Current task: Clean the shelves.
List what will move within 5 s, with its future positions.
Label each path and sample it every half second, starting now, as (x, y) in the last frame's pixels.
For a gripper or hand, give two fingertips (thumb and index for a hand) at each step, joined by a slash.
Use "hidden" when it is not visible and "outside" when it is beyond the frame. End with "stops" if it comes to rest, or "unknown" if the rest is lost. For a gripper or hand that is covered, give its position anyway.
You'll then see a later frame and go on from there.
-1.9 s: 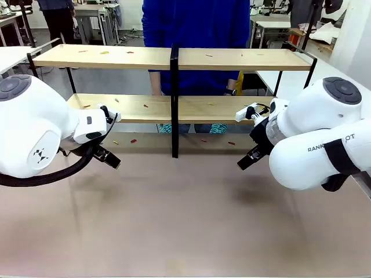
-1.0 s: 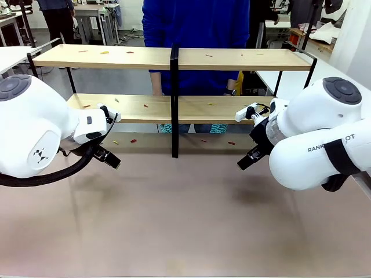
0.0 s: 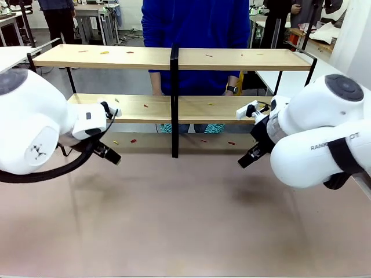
turquoise microfiber duster: (210, 120) (204, 118) (195, 104) (188, 77) (181, 35) (185, 8) (197, 2) (203, 1) (214, 1) (227, 4) (232, 11)
hand on the right: (219, 107)/(220, 115) (217, 105)/(216, 114) (210, 90)/(210, 102) (204, 67)/(203, 81) (203, 36)/(196, 49) (199, 9)/(192, 17) (200, 0)/(195, 4) (206, 0)/(201, 3) (216, 2)/(206, 6) (226, 10)/(208, 15) (233, 18)/(209, 22)
robot's left gripper: (119, 163)/(99, 150) (74, 77)/(45, 55) (73, 81)/(45, 63) (72, 59)/(39, 48) (79, 35)/(36, 34) (88, 35)/(44, 35) (94, 39)/(51, 36) stops
robot's right gripper: (259, 151)/(240, 164) (310, 68)/(281, 88) (316, 65)/(284, 84) (315, 59)/(278, 70) (307, 71)/(272, 81) (307, 73)/(273, 83) (308, 74)/(274, 83) (309, 74)/(274, 83) (309, 67)/(273, 76) (328, 43)/(282, 48) (334, 44)/(287, 45)

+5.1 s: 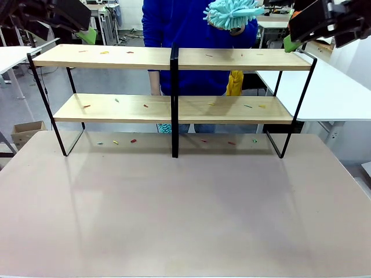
turquoise microfiber duster: (233, 12) (231, 19) (231, 20) (232, 18) (232, 17) (232, 18) (233, 18) (235, 16) (237, 14) hidden hidden
turquoise microfiber duster: (165, 122) (165, 122) (165, 122) (165, 122) (165, 122) (165, 122) (166, 122) (171, 123) (174, 123) hidden hidden
hand on the left: (161, 110)/(158, 116) (161, 110)/(158, 116) (161, 110)/(158, 116) (161, 110)/(158, 116) (161, 110)/(158, 116) (161, 110)/(158, 116) (162, 110)/(159, 116) (167, 110)/(164, 116) (170, 113)/(167, 119) (168, 120)/(165, 125) (167, 127)/(163, 131)
hand on the right: (235, 19)/(209, 23) (233, 21)/(208, 21) (233, 21)/(207, 20) (233, 20)/(208, 19) (233, 20)/(208, 19) (233, 20)/(208, 19) (234, 21)/(209, 20) (241, 26)/(207, 21) (244, 45)/(210, 39) (238, 83)/(221, 81) (232, 120)/(231, 124)
robot's right gripper: (334, 44)/(288, 45) (334, 44)/(288, 45) (300, 42)/(269, 26) (287, 39)/(264, 11) (250, 36)/outside (243, 30)/(235, 8) (242, 31)/(237, 18) (241, 30)/(239, 25) (290, 23)/(289, 18) outside outside

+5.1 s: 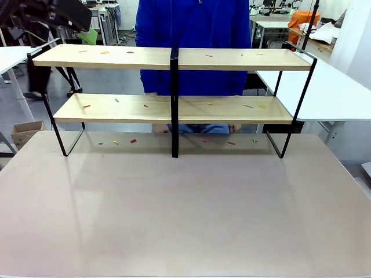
turquoise microfiber duster: hidden hidden hidden (343, 118) (325, 125) (299, 128) (273, 124) (247, 119) (220, 114) (231, 115) (269, 112)
turquoise microfiber duster: hidden (168, 129) (194, 101) (194, 71) (164, 41) (135, 31) (102, 37) (69, 48) (36, 58) (50, 38) (58, 30)
orange scrap: (83, 51) (83, 51) (83, 51) (83, 51) (83, 51) (83, 51) (74, 93) (63, 146) (52, 199) stops
yellow scrap: (104, 53) (104, 53) (104, 53) (104, 53) (104, 53) (104, 53) (101, 87) (97, 130) (92, 173) stops
red scrap: (130, 52) (130, 52) (130, 52) (130, 52) (129, 52) (128, 52) hidden hidden hidden (64, 203) (64, 203)
hand on the left: (166, 129)/(162, 133) (162, 126)/(160, 132) (184, 81)/(190, 93) (174, 50)/(172, 58) (152, 28)/(146, 35) (128, 11)/(118, 18) outside outside outside (46, 20)/(38, 25) (71, 30)/(66, 36)
hand on the right: (231, 128)/(234, 133) (228, 127)/(231, 132) (201, 92)/(198, 101) (225, 106)/(227, 114) (229, 108)/(231, 116) (223, 107)/(225, 115) (221, 106)/(223, 114) (220, 104)/(222, 112) (219, 102)/(221, 110) (222, 105)/(224, 113) (230, 107)/(231, 115)
robot's right gripper: outside outside outside outside outside (347, 154)/(343, 154) (333, 151)/(330, 151) (273, 135)/(270, 134) (242, 135)/(238, 133) (245, 138)/(242, 136) (277, 134)/(273, 132)

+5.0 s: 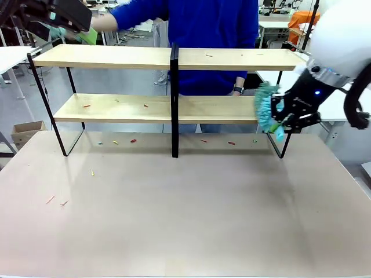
turquoise microfiber duster: (269, 112) (266, 114) (256, 115) (288, 139) (342, 98) (362, 5) hidden hidden hidden (296, 145) (291, 159)
turquoise microfiber duster: (58, 30) (135, 95) (164, 125) hidden hidden (173, 109) (201, 96) (241, 115) (245, 126) (195, 124) (163, 125)
hand on the left: (71, 30)/(66, 36) (139, 82)/(135, 88) (163, 116)/(161, 125) (166, 127)/(161, 131) (163, 120)/(160, 125) (170, 95)/(167, 101) (197, 79)/(194, 85) (232, 87)/(228, 93) (236, 95)/(232, 102) (193, 104)/(190, 110) (163, 116)/(161, 126)
hand on the right: (230, 107)/(231, 115) (236, 110)/(237, 118) (231, 120)/(229, 129) (233, 121)/(235, 126) (232, 124)/(233, 130) (234, 115)/(233, 123) (237, 108)/(238, 116) (245, 101)/(246, 109) (248, 101)/(249, 109) (245, 111)/(247, 119) (233, 116)/(235, 123)
robot's right gripper: (277, 134)/(273, 132) (273, 138)/(269, 136) (265, 138)/(261, 136) (337, 160)/(334, 158) outside outside outside outside outside outside outside

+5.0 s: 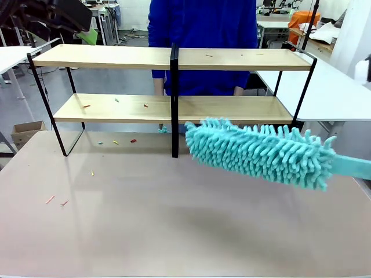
turquoise microfiber duster: (291, 159) (210, 171) (170, 168) (166, 171) (148, 175) (136, 172) (138, 157) (137, 153) (136, 150) (122, 154) (110, 155)
turquoise microfiber duster: (163, 125) hidden (176, 104) (193, 58) (202, 32) (244, 35) (269, 37) (274, 34) (280, 30) (281, 14) (191, 122)
dark red scrap: (209, 56) (209, 56) (209, 56) hidden (209, 56) hidden hidden hidden (311, 152) stops
hand on the left: (163, 116)/(161, 126) (164, 125)/(161, 130) (166, 93)/(164, 100) (180, 43)/(174, 48) (207, 15)/(197, 21) (236, 16)/(230, 27) (258, 19)/(254, 31) (260, 18)/(257, 28) (262, 17)/(259, 26) (253, 25)/(251, 34) outside
hand on the right: (233, 116)/(235, 123) (231, 129)/(235, 133) outside outside outside outside outside outside outside outside outside
robot's right gripper: outside (248, 183)/(245, 186) (208, 186)/(204, 188) (197, 194)/(192, 197) (165, 199)/(161, 201) (152, 196)/(147, 197) (147, 179)/(143, 180) (150, 170)/(146, 170) (141, 172)/(137, 172) (128, 179)/(124, 179) (123, 177)/(119, 177)

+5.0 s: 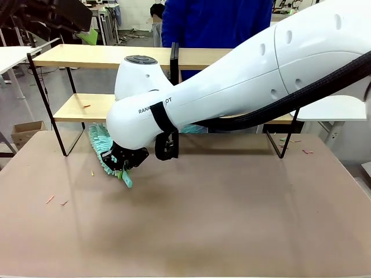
turquoise microfiber duster: (110, 155) (111, 159) (134, 164) (156, 168) (185, 176) (223, 188) (316, 186) (320, 173) hidden hidden hidden
turquoise microfiber duster: (191, 122) hidden hidden hidden (150, 74) (157, 79) (134, 76) (92, 80) (111, 93) (131, 105) (151, 118)
yellow scrap: (92, 173) (92, 173) (93, 176) (93, 179) stops
orange scrap: (86, 106) (86, 106) (86, 106) (86, 106) (86, 106) (86, 106) (86, 106) (86, 106) (81, 125) (75, 143) (70, 162)
green scrap: hidden (117, 100) (117, 100) (117, 100) (117, 100) (117, 100) (117, 100) hidden hidden hidden (44, 181)
red scrap: hidden hidden hidden hidden (146, 105) (146, 105) hidden (114, 112) (96, 132) (78, 152) (60, 172)
hand on the left: outside outside outside outside (143, 45)/(138, 49) (159, 52)/(154, 56) (138, 49)/(131, 53) (86, 45)/(78, 48) (106, 64)/(99, 68) (126, 83)/(121, 88) (146, 102)/(142, 108)
hand on the right: outside (230, 127)/(234, 131) (231, 121)/(234, 127) (232, 115)/(235, 122) (234, 112)/(235, 119) (235, 111)/(237, 119) (235, 112)/(237, 120) (233, 112)/(235, 119) (232, 116)/(234, 123) (230, 120)/(233, 126) (229, 124)/(233, 130)
robot's right gripper: (123, 177)/(119, 177) (139, 177)/(136, 178) (168, 173)/(165, 174) (188, 180)/(187, 181) (208, 189)/(207, 190) (260, 204)/(260, 204) outside outside outside outside outside

